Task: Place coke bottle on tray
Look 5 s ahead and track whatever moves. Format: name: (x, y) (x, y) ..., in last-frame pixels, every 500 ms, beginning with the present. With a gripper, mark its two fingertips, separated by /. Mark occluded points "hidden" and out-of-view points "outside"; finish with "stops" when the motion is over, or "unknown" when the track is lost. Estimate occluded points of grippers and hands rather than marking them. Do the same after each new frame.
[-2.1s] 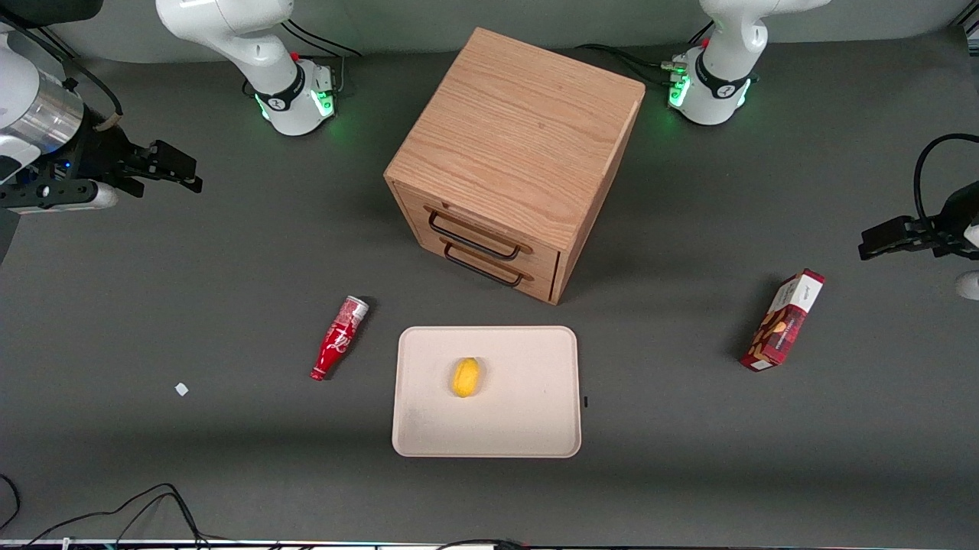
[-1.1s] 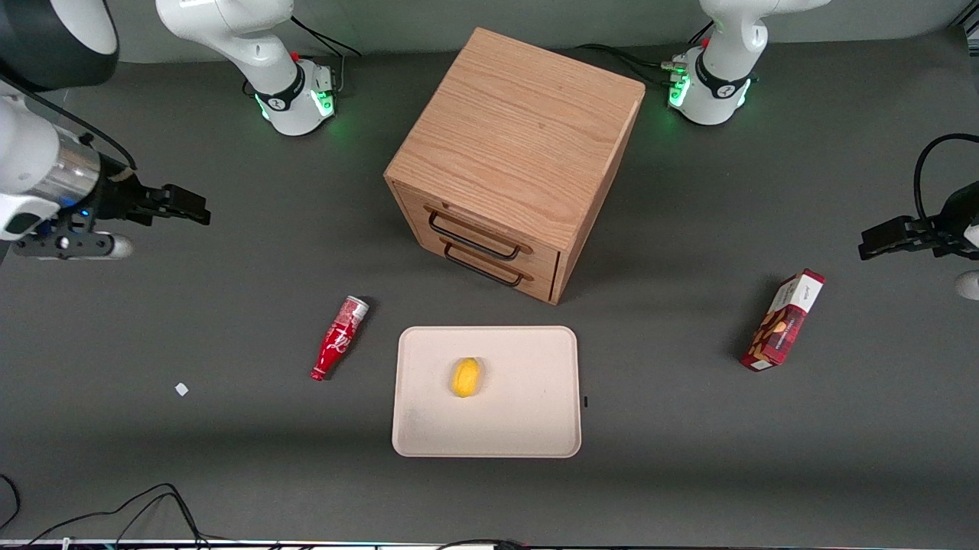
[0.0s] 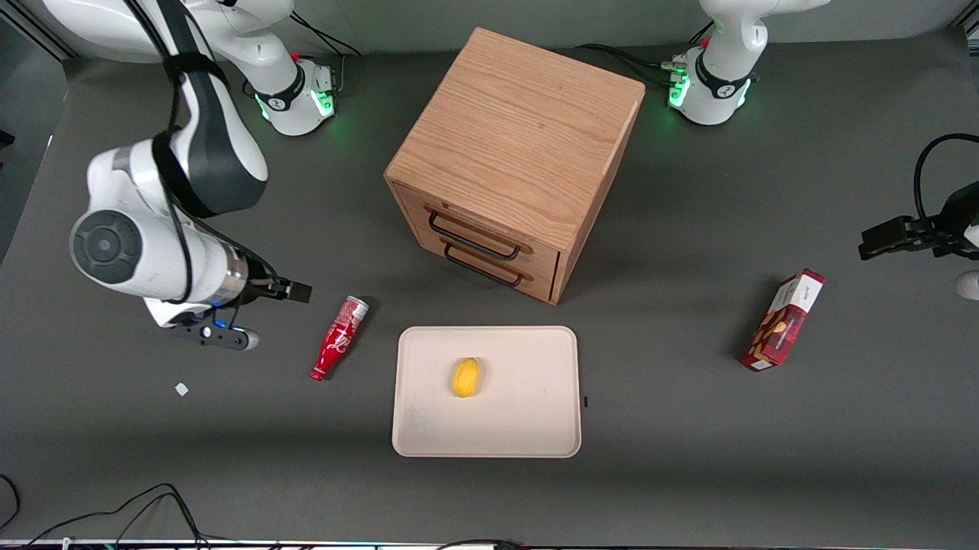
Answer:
red coke bottle: (341, 336) (341, 336) (341, 336) (341, 336) (341, 336) (342, 337) (343, 338) (337, 334) (314, 319) (280, 302) (235, 282)
gripper: (257, 284)/(304, 295) (293, 304)/(333, 322) (320, 317)/(355, 336) (328, 323)/(361, 341) (331, 324)/(363, 341) (330, 325)/(363, 342) (338, 329)/(357, 339) (337, 330)/(356, 339) (316, 316)/(337, 325) (278, 285)/(302, 296) (230, 265)/(257, 275)

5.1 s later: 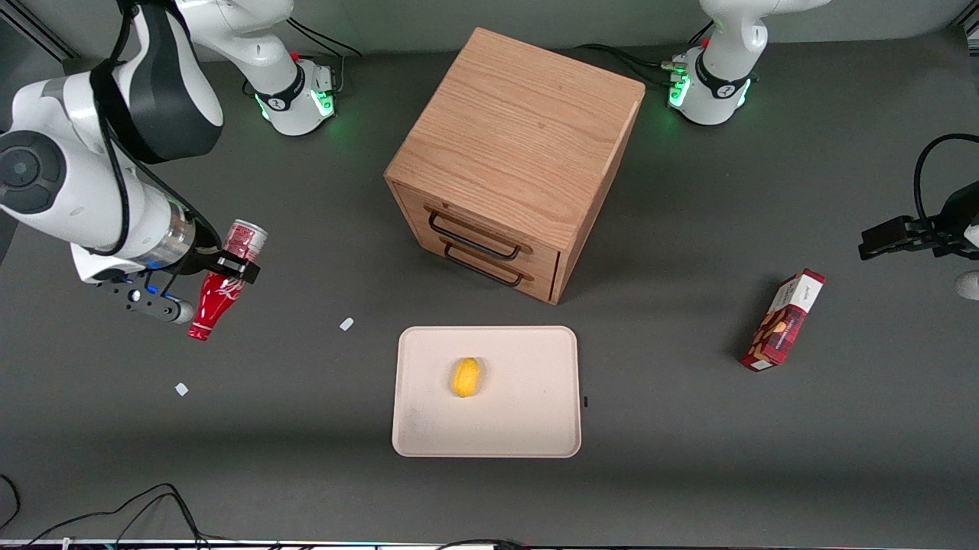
red coke bottle: (226, 278) (286, 329) (367, 373) (403, 387) (409, 393) stops
gripper: (225, 266)/(253, 277) (277, 319)/(305, 328) (365, 369)/(391, 373) (394, 379)/(419, 380) (400, 385)/(423, 385) (399, 387)/(425, 387) (388, 391)/(430, 390) (388, 391)/(430, 390) (382, 387)/(425, 387) (324, 350)/(369, 352) (245, 297)/(293, 300)

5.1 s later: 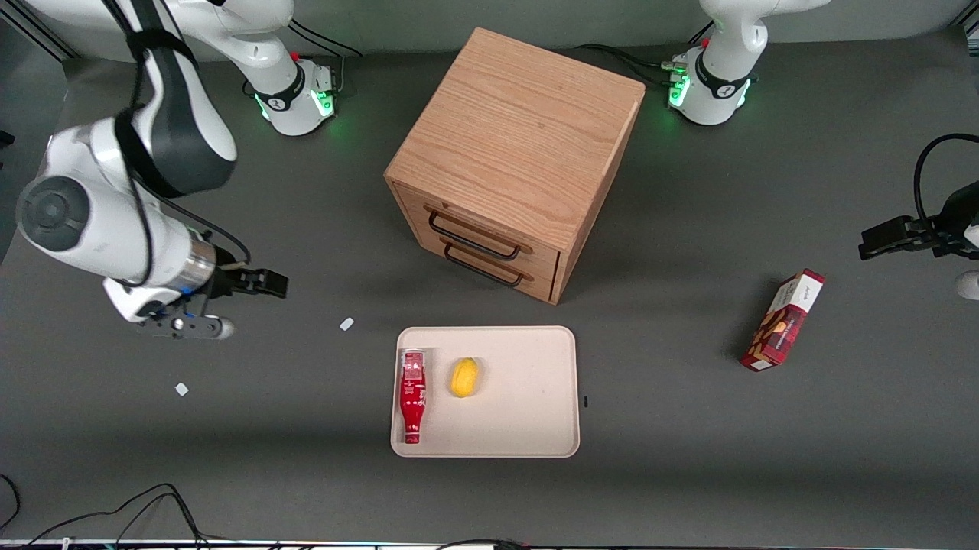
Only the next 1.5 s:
gripper: (232, 290)/(281, 292) (184, 247)/(237, 247) (183, 202)/(237, 198) (154, 191)/(206, 186)

